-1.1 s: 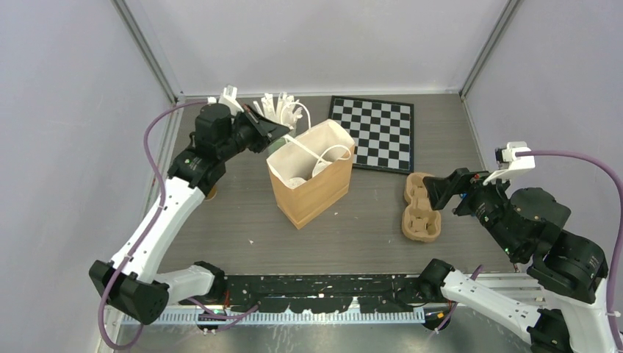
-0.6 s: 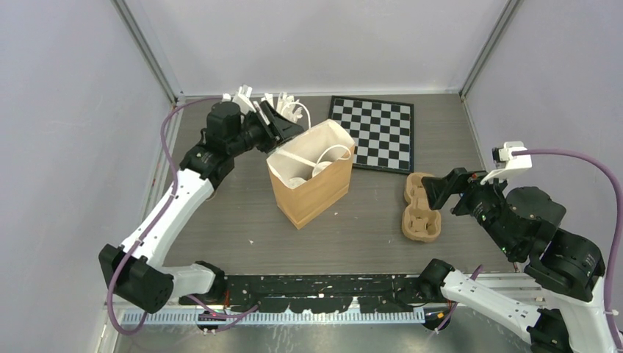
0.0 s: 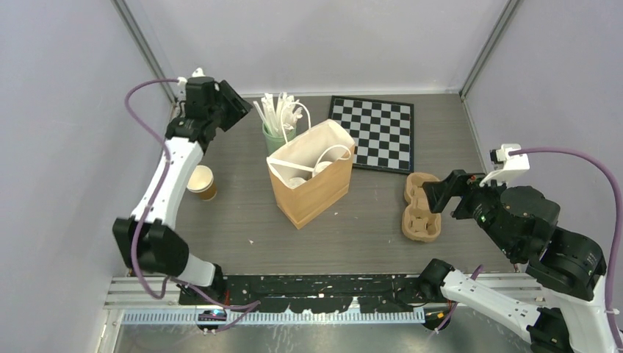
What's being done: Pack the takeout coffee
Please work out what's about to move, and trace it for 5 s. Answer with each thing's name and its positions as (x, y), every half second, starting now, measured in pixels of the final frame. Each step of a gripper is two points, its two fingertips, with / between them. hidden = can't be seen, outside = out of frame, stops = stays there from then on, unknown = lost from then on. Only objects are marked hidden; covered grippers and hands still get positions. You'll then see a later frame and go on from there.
white wrapped straw: (268, 124) (268, 124) (268, 124) (268, 124) (268, 124) (269, 126) (265, 112) (259, 93) (253, 75) (291, 96) (315, 128)
robot's left gripper: (240, 116)/(251, 106) (248, 106)/(256, 99) (258, 102)/(258, 102) (243, 86)/(247, 83) (249, 112)/(256, 107) (255, 111)/(259, 108) (252, 106)/(253, 106) (217, 69)/(218, 69) (218, 49)/(218, 49) (265, 67)/(265, 67) (286, 98)/(286, 97)
robot's right gripper: (423, 182)/(455, 181) (430, 187)/(462, 187) (422, 183)/(455, 183) (413, 181)/(446, 179) (411, 180)/(443, 178) (410, 179)/(443, 178) (408, 178)/(441, 177) (406, 177)/(438, 175) stops

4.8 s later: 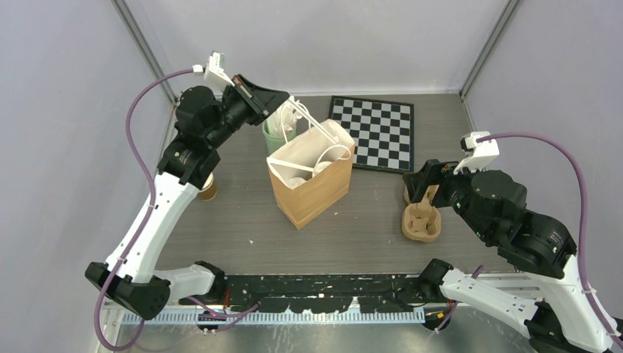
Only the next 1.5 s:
white wrapped straw: (312, 121) (321, 143) (304, 156) (303, 157)
robot's left gripper: (286, 93)/(286, 93) (303, 117)/(304, 117) (289, 119)/(303, 116) (238, 152)/(267, 149)

